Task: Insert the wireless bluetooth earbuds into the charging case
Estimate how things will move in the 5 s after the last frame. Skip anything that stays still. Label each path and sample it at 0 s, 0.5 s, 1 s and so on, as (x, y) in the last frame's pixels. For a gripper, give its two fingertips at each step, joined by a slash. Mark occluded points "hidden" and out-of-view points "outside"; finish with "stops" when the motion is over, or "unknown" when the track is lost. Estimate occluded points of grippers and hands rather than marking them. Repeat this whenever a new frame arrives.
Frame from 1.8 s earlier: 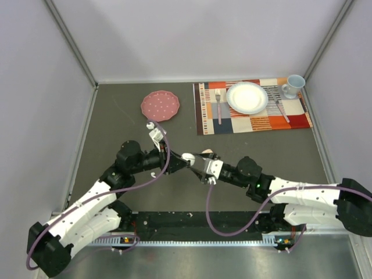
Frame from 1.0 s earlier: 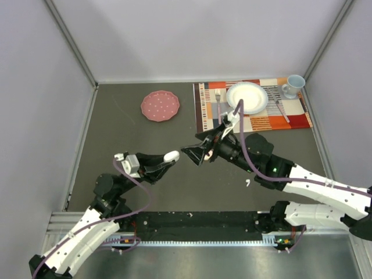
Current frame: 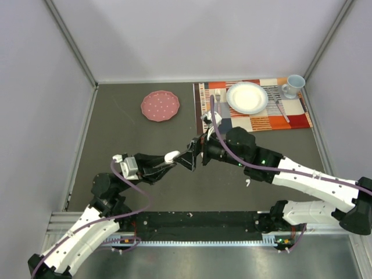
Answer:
robot's right gripper: (174, 157)/(188, 146) (177, 149)/(191, 138) (213, 129)/(232, 131) (239, 165)/(257, 171) (245, 173)/(257, 177) (244, 177)/(254, 180) (245, 178)/(252, 180) stops

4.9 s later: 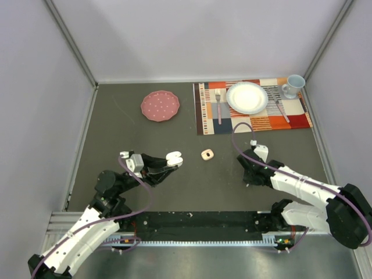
white earbud: (248, 183) (247, 183) (246, 183) hidden (211, 138) (195, 141) (183, 147) (175, 153) stops
robot's right gripper: (246, 179)/(250, 180) (247, 179)/(250, 180) (247, 178)/(249, 179) (234, 151)/(237, 150) (211, 135)/(213, 133) (191, 142)/(194, 140) (181, 145)/(183, 143) (174, 152)/(177, 149) (177, 149)/(179, 147) (177, 150)/(179, 148) (176, 154)/(178, 151)

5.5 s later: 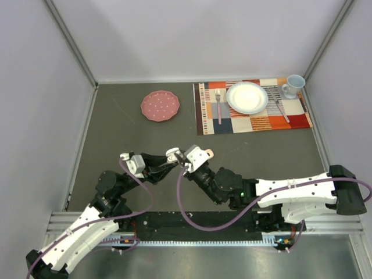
white charging case: (173, 155) (173, 156) (173, 156) (171, 155) (166, 152) (151, 145) (133, 145) (130, 148) (126, 149) stops
robot's left gripper: (175, 156)/(177, 162) (174, 157)/(177, 162) (174, 157)/(176, 162) (173, 156)/(176, 161) (167, 153)/(171, 158) (152, 146)/(157, 150) (133, 147)/(139, 149) (131, 151)/(136, 152) (126, 151)/(131, 152) stops
robot's right gripper: (176, 152)/(179, 150) (176, 152)/(179, 150) (175, 155)/(178, 153) (167, 161)/(185, 144) (194, 131)/(217, 120) (191, 146)/(210, 144) (174, 162)/(191, 157) (162, 169)/(178, 164) (149, 171)/(163, 166) (147, 174)/(158, 170) (149, 175)/(157, 171)

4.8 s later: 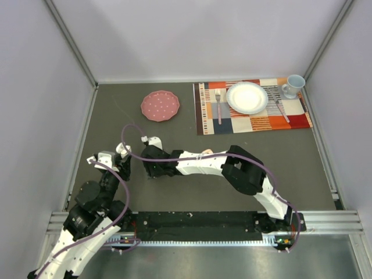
white charging case: (124, 150) (124, 150) (124, 151) (124, 151) (125, 151) (127, 151) (128, 151) (128, 151) (133, 150) (150, 145) (167, 143)
white earbud: (153, 175) hidden hidden hidden hidden hidden hidden hidden hidden (201, 138) (192, 135)
robot's left gripper: (124, 152)/(129, 153) (124, 152)/(129, 153) (124, 153)/(129, 154) (124, 153)/(130, 154) (125, 153)/(131, 154) (127, 153)/(133, 154) (128, 153)/(133, 153) (128, 153)/(134, 154) (132, 153)/(137, 154) (150, 147)/(154, 150) (170, 145)/(173, 149)
robot's right gripper: (148, 175)/(157, 171) (150, 176)/(156, 173) (150, 175)/(155, 173) (154, 172)/(156, 171) (187, 169)/(189, 168) (193, 171)/(197, 170) (193, 171)/(198, 170) (194, 171)/(197, 170) (197, 169)/(199, 169) (200, 135)/(203, 134) (192, 130)/(194, 129)

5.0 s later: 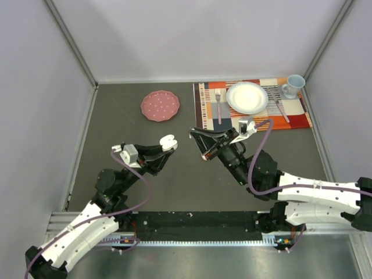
white earbud: (191, 135) (174, 139) (166, 145) (165, 146) stops
robot's right gripper: (192, 130)/(194, 129) (176, 136)/(178, 135) (167, 141)/(169, 139) (165, 143)/(167, 141) (166, 141)/(168, 139) (163, 142)/(165, 141) (164, 141)/(166, 139) (163, 143)/(165, 141) (164, 144)/(166, 142) (162, 147)/(167, 142) (162, 148)/(172, 138)

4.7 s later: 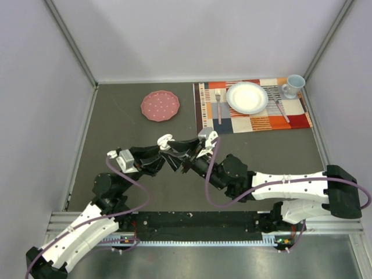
white charging case: (166, 142) (166, 144) (168, 146) (172, 150) (178, 153) (184, 155) (187, 155) (188, 154) (196, 163) (199, 168) (200, 169)
robot's left gripper: (168, 144)/(172, 149) (167, 144)/(170, 149) (170, 147)/(173, 152) (174, 152)/(177, 157) (181, 157)/(183, 163) (186, 158)/(188, 164) (186, 155)/(188, 160) (187, 154)/(190, 157) (196, 166)/(199, 166) (199, 171)/(201, 169) (199, 172)/(201, 170)
robot's right gripper: (160, 150)/(167, 142) (168, 143)/(179, 132) (174, 136)/(193, 124) (202, 119)/(220, 119) (192, 132)/(209, 133) (182, 144)/(199, 143) (184, 147)/(201, 145) (203, 141)/(223, 142) (212, 142)/(231, 146) (213, 143)/(232, 147) (215, 143)/(234, 147)

